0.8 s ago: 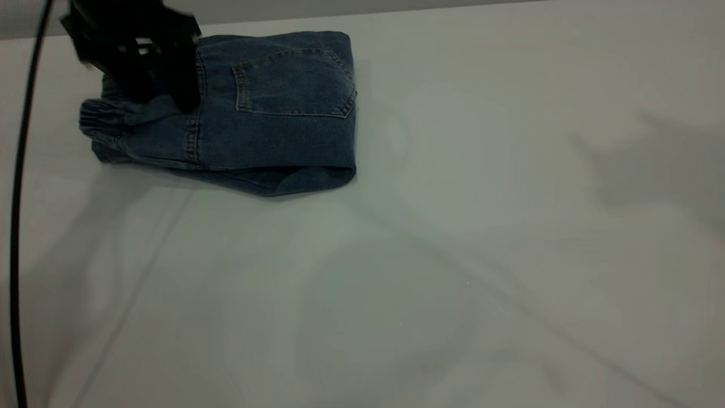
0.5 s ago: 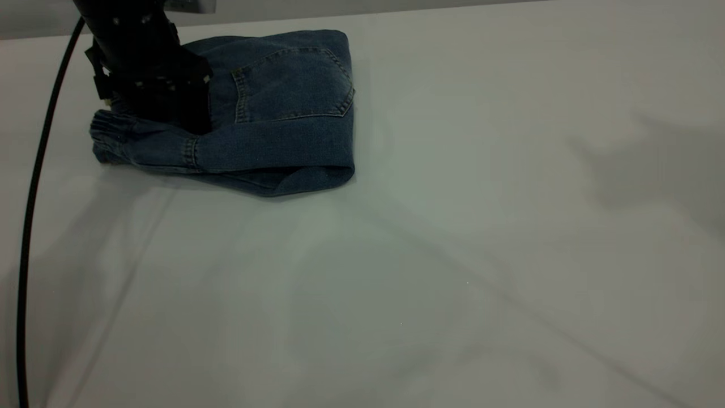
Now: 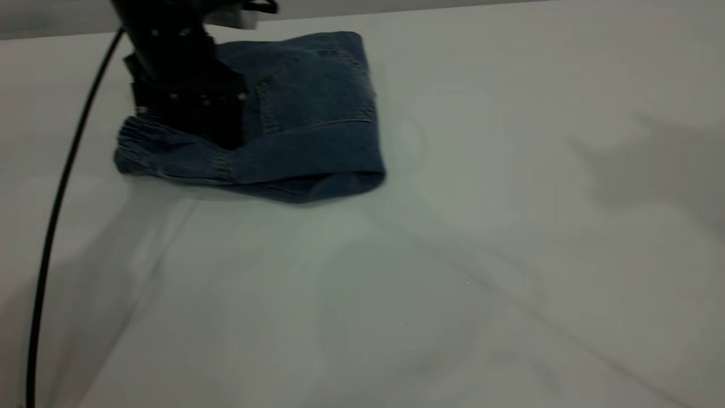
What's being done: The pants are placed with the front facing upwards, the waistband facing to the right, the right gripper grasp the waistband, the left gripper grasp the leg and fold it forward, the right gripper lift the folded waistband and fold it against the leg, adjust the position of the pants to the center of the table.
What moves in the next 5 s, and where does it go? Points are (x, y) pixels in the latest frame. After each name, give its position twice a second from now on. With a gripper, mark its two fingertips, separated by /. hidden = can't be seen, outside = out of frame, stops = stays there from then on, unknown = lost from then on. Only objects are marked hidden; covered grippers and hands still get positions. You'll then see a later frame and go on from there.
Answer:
folded blue denim pants: (256, 119) (323, 152) (329, 154) (334, 156) stops
robot's left gripper: (201, 146)/(231, 159) (266, 178)/(298, 195) (276, 188)/(319, 198) (272, 137)/(312, 151) outside outside stops

